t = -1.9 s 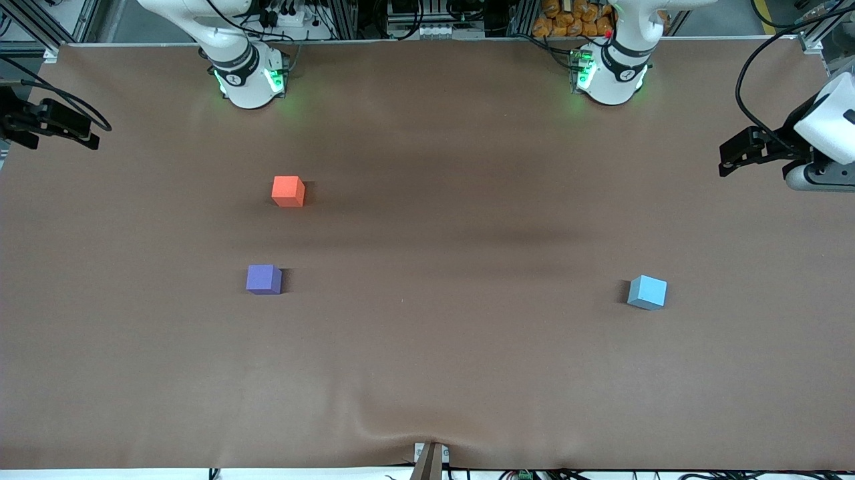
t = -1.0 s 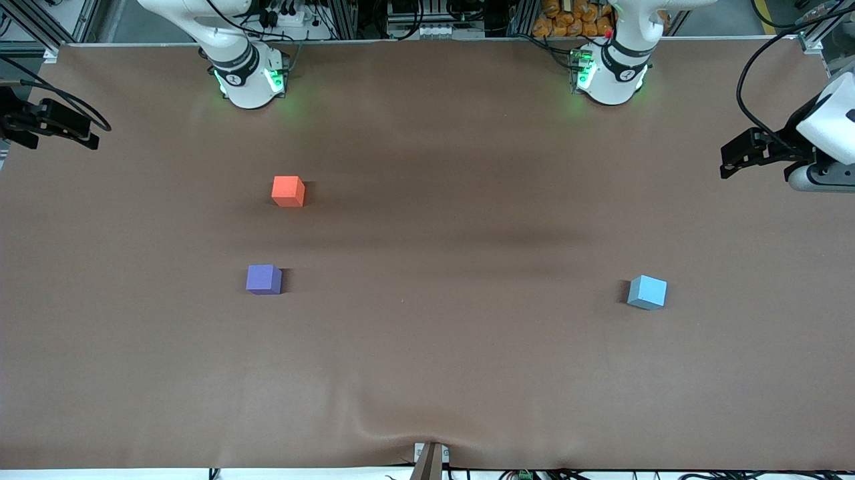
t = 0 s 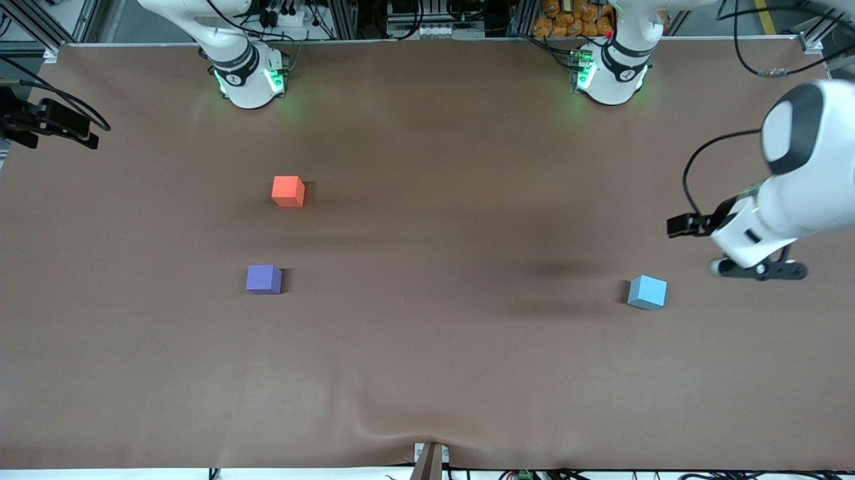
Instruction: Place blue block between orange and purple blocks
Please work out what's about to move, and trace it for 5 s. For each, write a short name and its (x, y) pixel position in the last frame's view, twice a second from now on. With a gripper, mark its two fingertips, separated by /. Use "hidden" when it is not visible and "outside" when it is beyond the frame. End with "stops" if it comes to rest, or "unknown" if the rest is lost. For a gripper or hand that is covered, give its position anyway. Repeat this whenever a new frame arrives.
light blue block: (648, 292) (648, 292) (648, 292) (648, 292) (649, 294) (651, 286) (655, 272) hidden hidden (399, 211) (399, 211)
robot's left gripper: (671, 233)/(719, 235) (640, 260)/(682, 262) (630, 280)/(668, 286) (628, 288)/(666, 296) (633, 293)/(661, 298) (646, 296)/(670, 300) (608, 259)/(633, 261) (482, 223)/(505, 223) (397, 204)/(418, 204) (381, 208)/(409, 209) (394, 212)/(434, 210)
robot's right gripper: (39, 143)/(95, 143) (39, 143)/(95, 143) (39, 143)/(95, 143) (40, 143)/(96, 143) (37, 142)/(92, 143) (38, 142)/(93, 143) (40, 144)/(94, 144) (53, 154)/(107, 154) (86, 180)/(135, 179) (131, 203)/(174, 201) (174, 196)/(217, 197)

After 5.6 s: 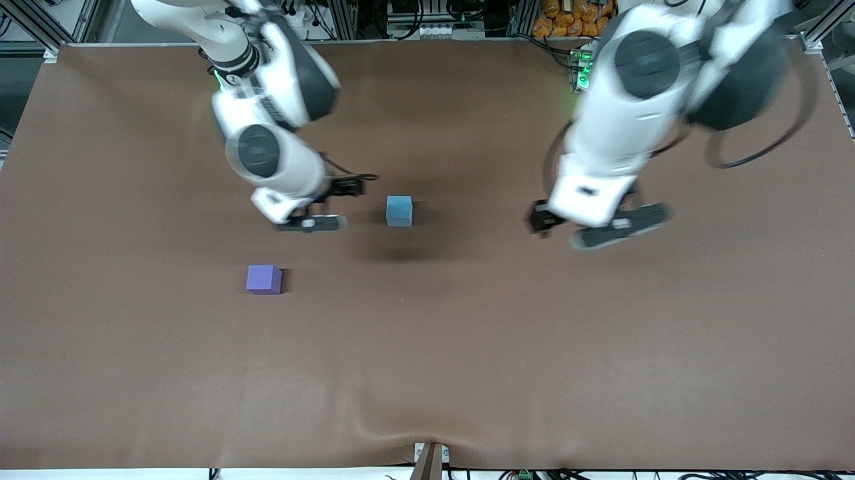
light blue block: (399, 211) (399, 211) (399, 211) (394, 212) (301, 228) (266, 235) (271, 235) stops
robot's left gripper: (542, 233)/(590, 217) (679, 220)/(730, 205) (710, 183)/(765, 177) (705, 158)/(762, 163) (706, 155)/(765, 161) (708, 156)/(768, 160) (698, 149)/(757, 152) (699, 148)/(758, 151) (711, 155)/(770, 157) (724, 165)/(782, 168) (714, 166)/(772, 165)
robot's right gripper: (313, 194)/(353, 192) (365, 205)/(401, 203) (380, 210)/(414, 209) (386, 208)/(407, 208) (290, 222)/(312, 221) (255, 232)/(274, 231) (260, 234)/(279, 233) (264, 235)/(283, 234) (247, 230)/(281, 229) (178, 238)/(225, 231) (105, 202)/(159, 195)

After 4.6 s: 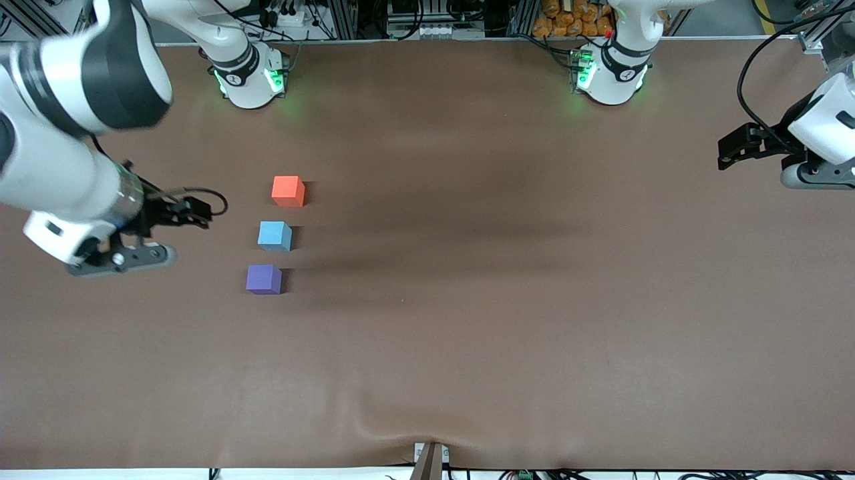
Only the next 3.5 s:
robot's left gripper: (722, 166)/(780, 167) (710, 165)/(768, 164) (699, 162)/(758, 163) stops
robot's right gripper: (151, 231)/(203, 223) (86, 193)/(140, 188) (53, 157)/(111, 153) (60, 153)/(117, 147) (57, 151)/(115, 145) stops

